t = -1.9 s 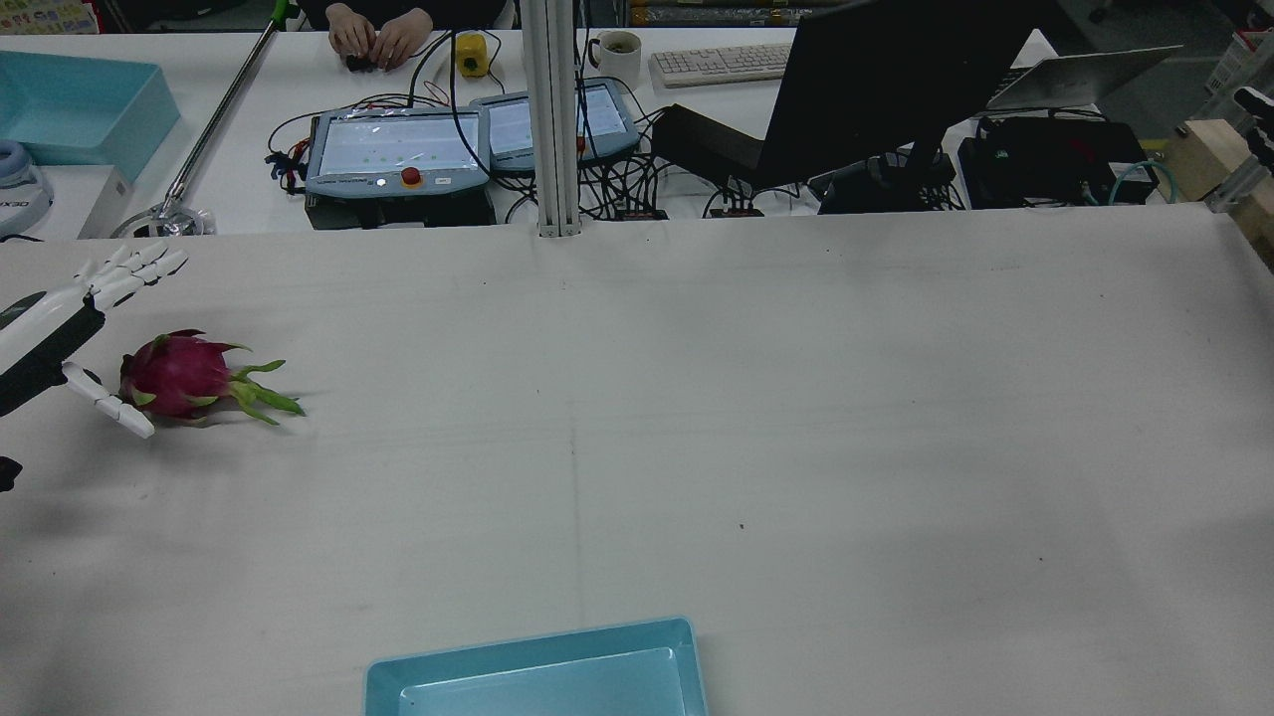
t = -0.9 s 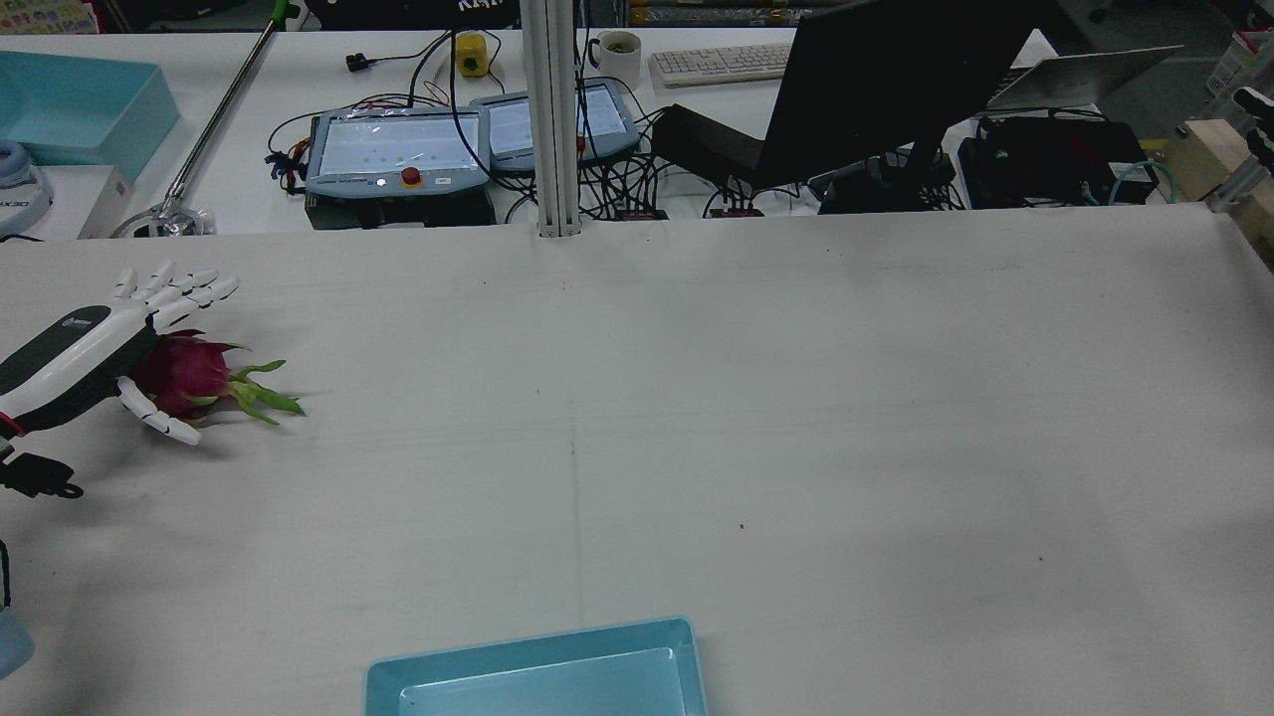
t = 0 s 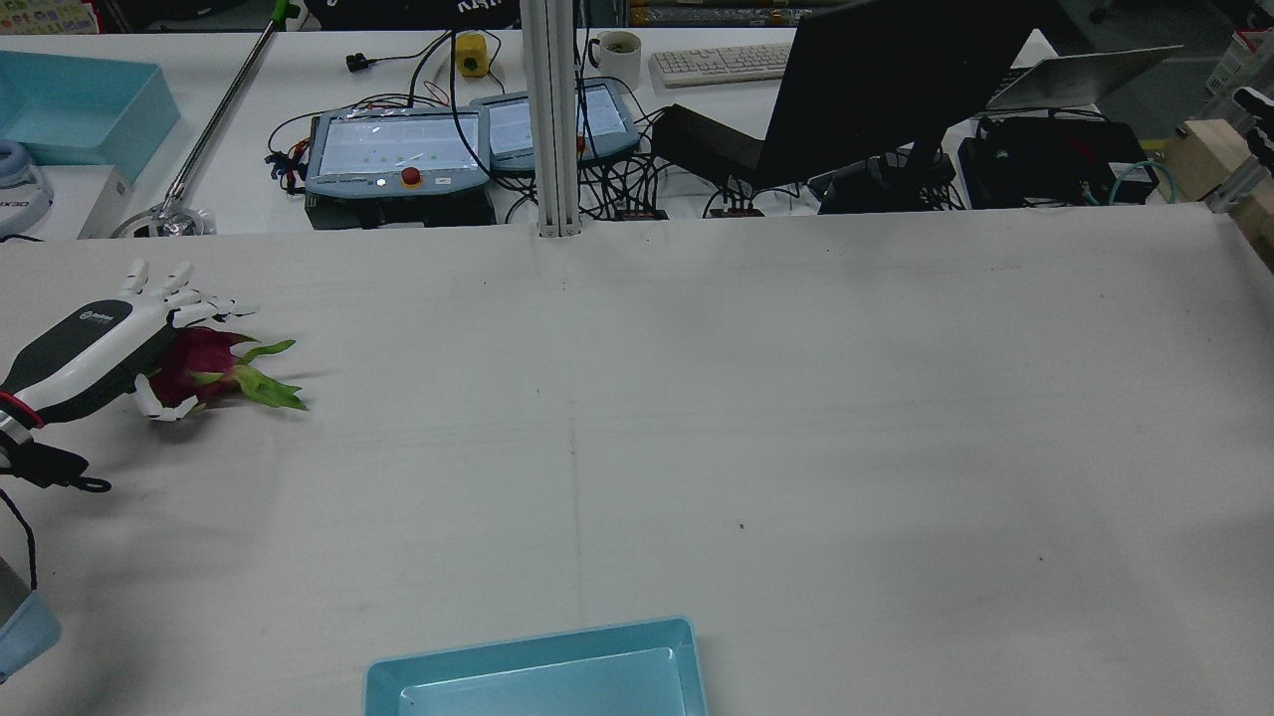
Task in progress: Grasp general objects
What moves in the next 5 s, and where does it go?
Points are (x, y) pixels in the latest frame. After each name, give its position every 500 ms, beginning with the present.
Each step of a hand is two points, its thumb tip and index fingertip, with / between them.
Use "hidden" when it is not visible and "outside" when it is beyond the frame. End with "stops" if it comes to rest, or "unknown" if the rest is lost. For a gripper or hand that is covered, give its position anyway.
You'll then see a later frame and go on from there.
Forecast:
pink dragon fruit: (207, 370) (201, 372) (174, 404) (170, 407) (169, 406) (169, 406) (170, 403) (170, 396) (168, 404) (162, 411) (144, 417)
white five-fingered robot hand: (195, 400)/(259, 308) (208, 407)/(255, 306) (220, 410)/(258, 308) (222, 415)/(259, 317) (223, 418)/(256, 323) (224, 424)/(256, 324) (222, 440)/(266, 317) (213, 451)/(277, 304) (208, 456)/(277, 310) (203, 460)/(272, 318) (202, 463)/(246, 340)

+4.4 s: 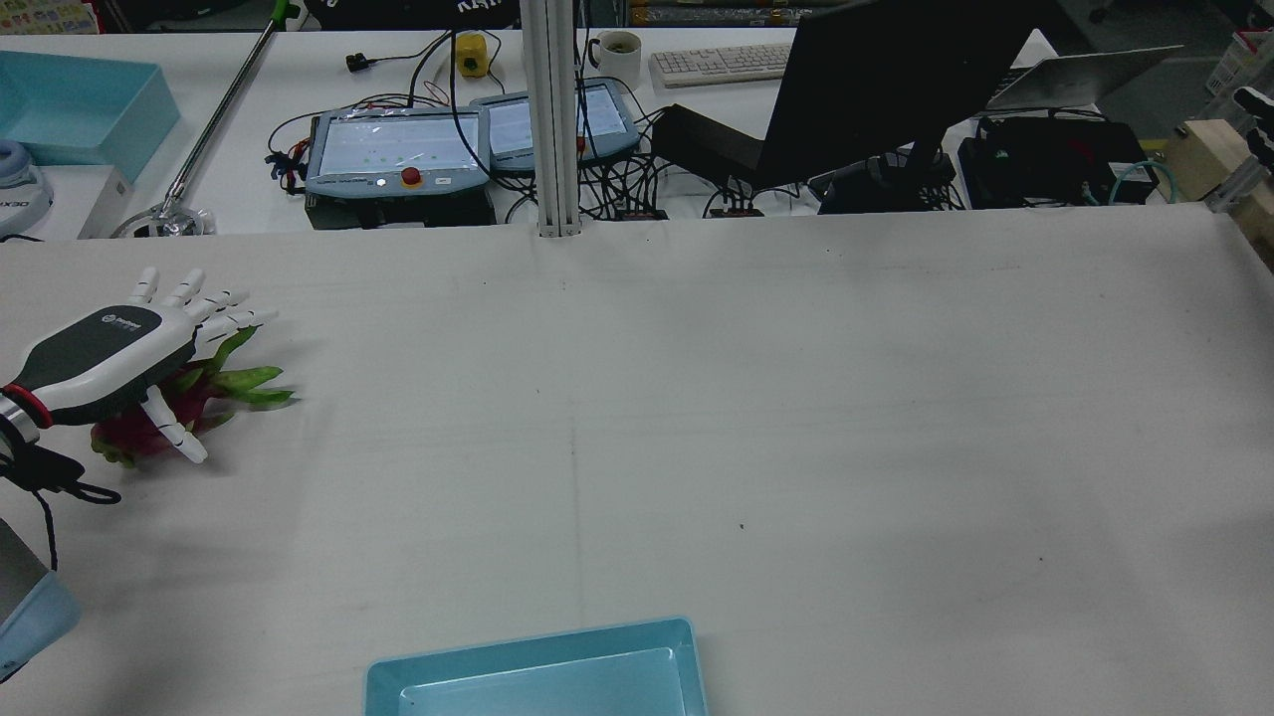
pink dragon fruit: (165, 410) (148, 416) (130, 422) (115, 426) (146, 405) (176, 385) (190, 339) (208, 300) (270, 353) (373, 456) (440, 563)
white five-fingered robot hand: (203, 459)/(277, 314) (202, 462)/(251, 336) (202, 465)/(225, 358) (203, 465)/(203, 377) (231, 422)/(230, 358) (260, 379)/(258, 339) (266, 321)/(269, 271) (275, 270)/(283, 213) (326, 316)/(338, 286) (437, 424)/(455, 389) (514, 537)/(530, 492)

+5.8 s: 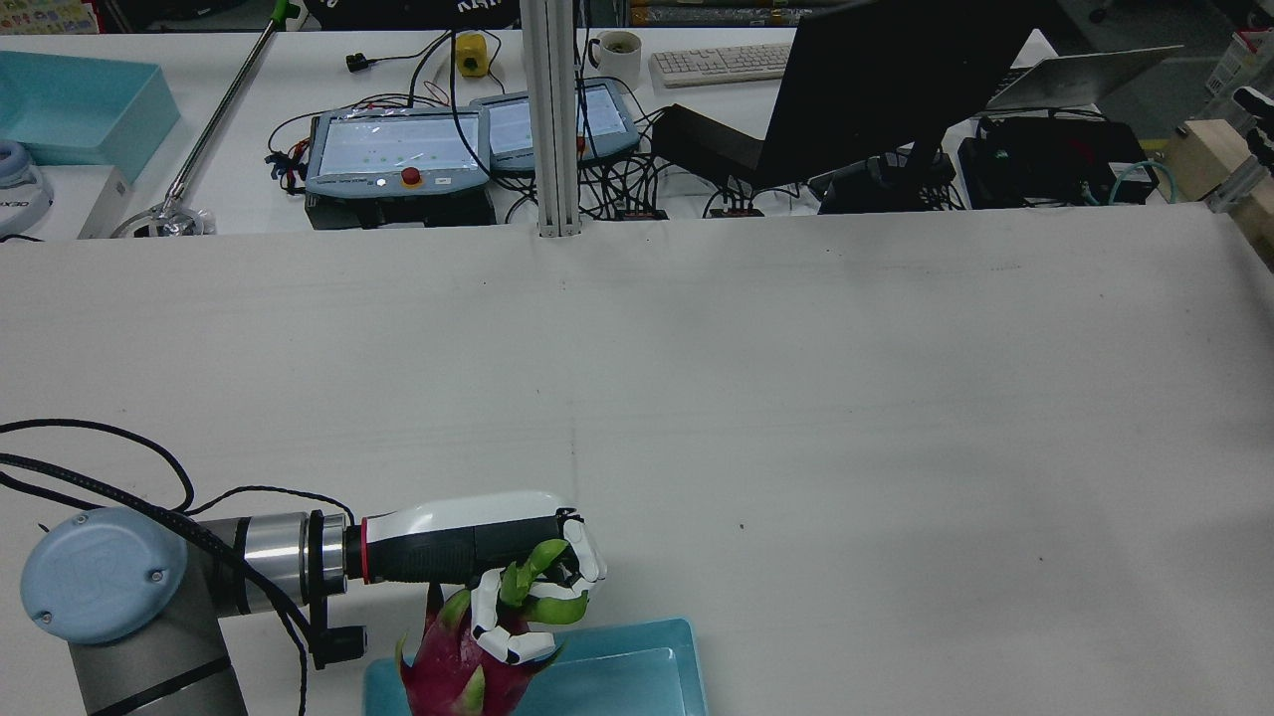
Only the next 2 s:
pink dragon fruit: (474, 660) (471, 681) (483, 703) (517, 708) (517, 708)
white five-fingered robot hand: (553, 644)/(569, 593) (500, 703)/(616, 588) (440, 703)/(659, 544) (385, 617)/(595, 424) (313, 453)/(488, 280)

